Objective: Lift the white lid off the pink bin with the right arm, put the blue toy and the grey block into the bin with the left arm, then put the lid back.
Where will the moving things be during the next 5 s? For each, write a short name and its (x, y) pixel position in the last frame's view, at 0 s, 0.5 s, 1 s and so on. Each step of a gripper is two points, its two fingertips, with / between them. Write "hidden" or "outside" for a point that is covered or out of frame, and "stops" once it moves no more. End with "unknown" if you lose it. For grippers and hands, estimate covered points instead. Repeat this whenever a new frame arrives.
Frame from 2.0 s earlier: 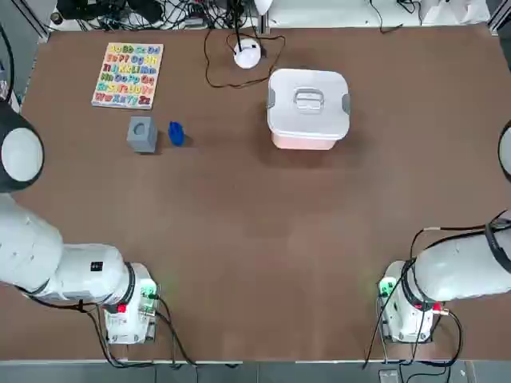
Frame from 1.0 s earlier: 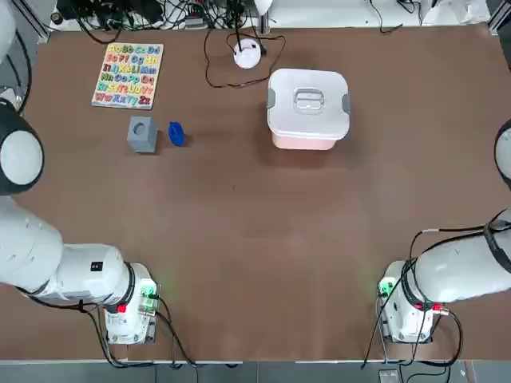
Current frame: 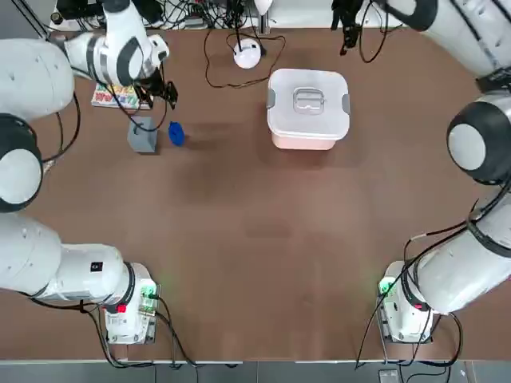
blue toy: (176, 134) (176, 134) (176, 134) (176, 134) (170, 117) (165, 100) (161, 87) (164, 88) (164, 89) (164, 89) (165, 83)
left gripper: (151, 109)/(173, 110) (159, 126)/(179, 126) (166, 134)/(184, 134) (168, 134)/(181, 134) (163, 116)/(176, 116) (158, 99)/(171, 98) (154, 85)/(167, 83) (156, 85)/(170, 84) (156, 86)/(171, 85) (156, 86)/(171, 85) (157, 82)/(172, 79)
right gripper: (342, 55)/(333, 30) (326, 81)/(317, 60) (321, 95)/(313, 75) (319, 93)/(311, 73) (320, 94)/(312, 74) (321, 94)/(313, 75) (320, 94)/(313, 77) (318, 89)/(315, 85) (317, 88)/(315, 85) (318, 87)/(316, 84) (321, 77)/(320, 74)

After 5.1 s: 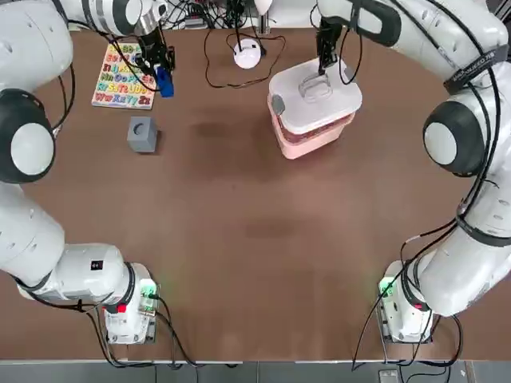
white lid: (315, 95) (333, 77) (355, 70) (376, 63) (387, 61) stops
blue toy: (165, 82) (192, 59) (235, 81) (278, 102) (299, 125) (306, 135) stops
left gripper: (157, 81)/(172, 78) (184, 58)/(198, 52) (228, 81)/(241, 74) (271, 103)/(284, 96) (282, 108)/(300, 94) (245, 90)/(265, 75) (193, 92)/(216, 82) (150, 114)/(174, 107) (138, 128)/(158, 125) (139, 132)/(156, 130) (140, 122)/(152, 121)
right gripper: (322, 75)/(320, 72) (339, 56)/(338, 53) (360, 49)/(359, 45) (381, 41)/(380, 38) (392, 38)/(390, 35) stops

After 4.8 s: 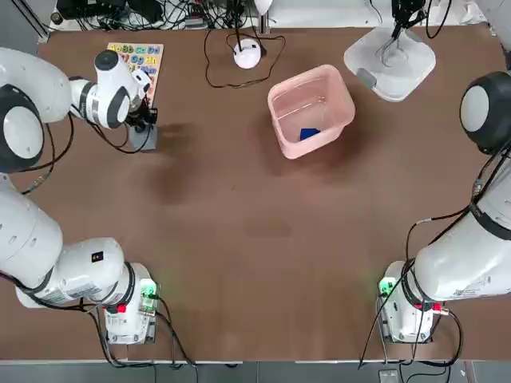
white lid: (390, 62) (390, 63) (390, 63) (390, 63) (390, 63) (390, 63) (390, 63) (382, 62) (357, 65) (337, 72) (327, 87)
blue toy: (309, 136) (309, 136) (309, 136) (309, 136) (309, 136) (309, 136) (313, 135) (317, 128) stops
grey block: (143, 132) (150, 114) (197, 93) (260, 94) (281, 101) (292, 95) (291, 112) (295, 122) stops
left gripper: (140, 129)/(152, 128) (148, 110)/(160, 107) (193, 87)/(205, 80) (253, 87)/(264, 78) (275, 98)/(285, 87) (287, 95)/(296, 84) (285, 96)/(300, 83) (252, 69)/(271, 60) outside outside outside
right gripper: (395, 39)/(394, 36) (395, 41)/(394, 37) (395, 41)/(394, 37) (395, 41)/(394, 37) (395, 41)/(394, 37) (395, 41)/(394, 37) (395, 41)/(394, 37) (387, 41)/(385, 37) (363, 43)/(362, 40) (343, 52)/(342, 49) (333, 68)/(331, 65)

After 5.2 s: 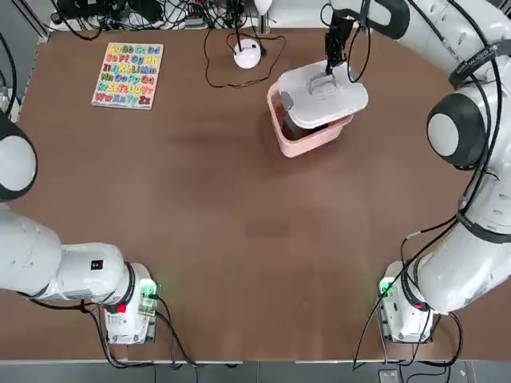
white lid: (323, 93) (316, 101) (313, 100) (312, 104) stops
right gripper: (329, 75)/(327, 72) (323, 84)/(321, 80) (321, 84)/(319, 80) (318, 87)/(317, 84) (318, 88)/(316, 85) (318, 88)/(316, 84) (320, 89)/(316, 80) (326, 82)/(320, 68) (346, 61)/(333, 47) (378, 45)/(359, 40) (428, 25)/(405, 23)

